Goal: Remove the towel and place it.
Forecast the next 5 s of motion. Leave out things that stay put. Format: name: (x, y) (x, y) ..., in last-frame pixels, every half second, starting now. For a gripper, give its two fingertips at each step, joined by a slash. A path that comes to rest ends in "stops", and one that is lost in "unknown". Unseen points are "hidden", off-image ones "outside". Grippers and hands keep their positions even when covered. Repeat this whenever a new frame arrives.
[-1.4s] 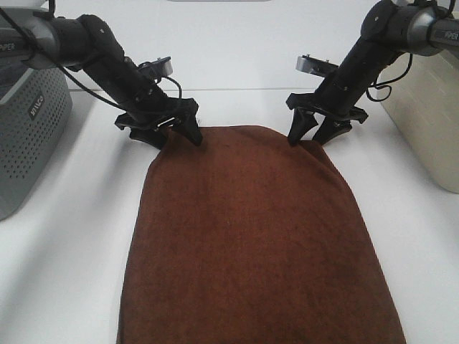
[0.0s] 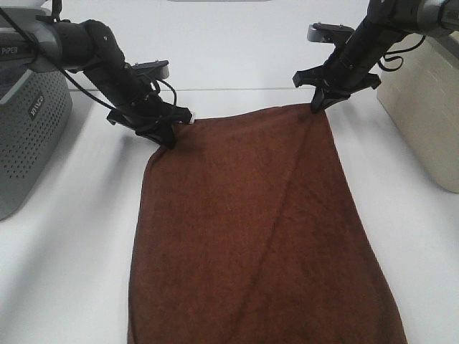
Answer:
brown towel: (253, 252) (246, 240) (240, 225) (239, 219) (240, 216) (240, 213) (238, 213) (237, 219) stops
left gripper: (170, 148)/(174, 146) (166, 111)/(171, 109) (169, 80)/(174, 77) (172, 77)/(176, 74) (173, 83)/(178, 80) (174, 88)/(179, 85) (174, 92)/(179, 89) (176, 95)/(182, 90) (171, 84)/(189, 76) (148, 52)/(189, 55) outside
right gripper: (313, 111)/(316, 112) (314, 98)/(317, 99) (314, 73)/(317, 75) (312, 68)/(316, 71) (310, 71)/(314, 74) (308, 74)/(313, 77) (303, 73)/(310, 79) (292, 69)/(306, 85) (293, 68)/(313, 80) (301, 47)/(339, 50) outside

